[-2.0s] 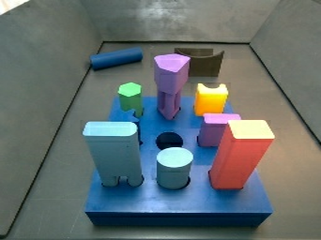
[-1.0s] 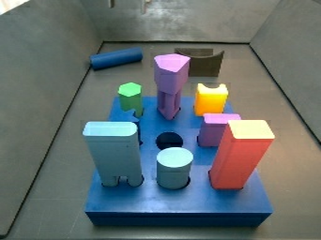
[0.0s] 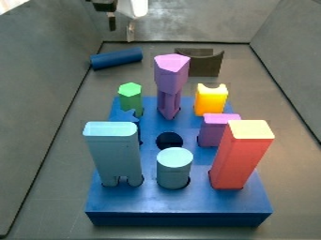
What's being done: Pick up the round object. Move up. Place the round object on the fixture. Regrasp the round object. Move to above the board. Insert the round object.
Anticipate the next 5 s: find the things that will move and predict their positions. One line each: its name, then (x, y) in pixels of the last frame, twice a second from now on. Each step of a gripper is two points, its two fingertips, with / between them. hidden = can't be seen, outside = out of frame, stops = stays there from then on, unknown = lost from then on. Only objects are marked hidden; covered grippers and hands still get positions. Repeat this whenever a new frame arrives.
gripper: (131, 41)/(115, 32) (134, 48)/(121, 38) (134, 56)/(123, 45) (138, 63)/(129, 51) (138, 66)/(130, 54) (135, 66)/(127, 54) (135, 65)/(128, 54) (137, 65)/(130, 53) (136, 66)/(129, 55) (135, 68)/(128, 57) (133, 65)/(130, 60)

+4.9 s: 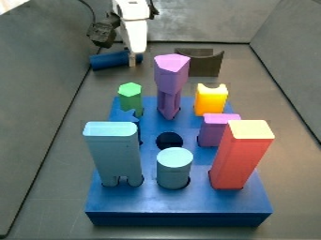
dark blue cylinder: (116, 60) (116, 57) (116, 54) (115, 42) (113, 28) (110, 12) hidden hidden hidden hidden (184, 1)
gripper: (133, 65)/(130, 60) (133, 65)/(130, 60) (134, 63)/(131, 57) (133, 50)/(129, 45) (133, 35)/(129, 31) (131, 18)/(128, 15) outside outside outside outside outside/(176, 0)

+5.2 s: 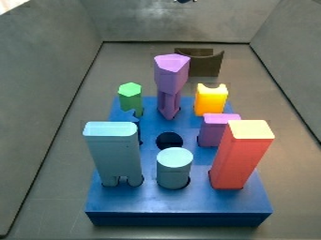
dark blue cylinder: (184, 1) (194, 2) (201, 7) (201, 26) (200, 45) stops
gripper: (194, 2)/(179, 2) (204, 3)/(189, 3) (206, 20)/(192, 20) (204, 45)/(191, 44) (212, 58)/(184, 57) (216, 40)/(187, 39) (220, 21)/(189, 20) (231, 2)/outside outside outside outside

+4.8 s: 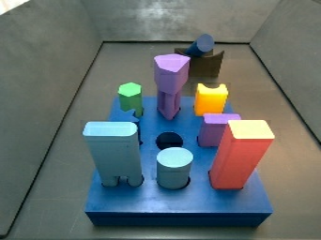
dark blue cylinder: (200, 45) (200, 45) (200, 45) (200, 45) (200, 45) (200, 45) (200, 45) (208, 33) (216, 14) (217, 1) hidden
gripper: outside outside outside outside outside (222, 28)/(189, 28) (218, 48)/(187, 48) (217, 35)/(202, 36) (231, 5)/(215, 6) outside outside

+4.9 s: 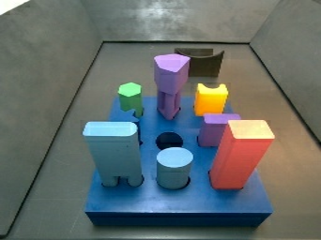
dark blue cylinder: hidden hidden hidden hidden (166, 4) (156, 10) (159, 12) (179, 27) (192, 47) (175, 63) (171, 76)
gripper: outside outside outside outside outside outside outside outside (219, 11)/(182, 9) (193, 51)/(160, 49) (184, 61)/(151, 60)

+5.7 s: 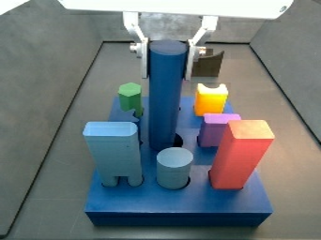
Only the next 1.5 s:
dark blue cylinder: (166, 94) (176, 94) (175, 98) (170, 102)
gripper: (184, 77)/(153, 76) (199, 77)/(169, 76) (192, 79)/(162, 79) (186, 97)/(159, 96)

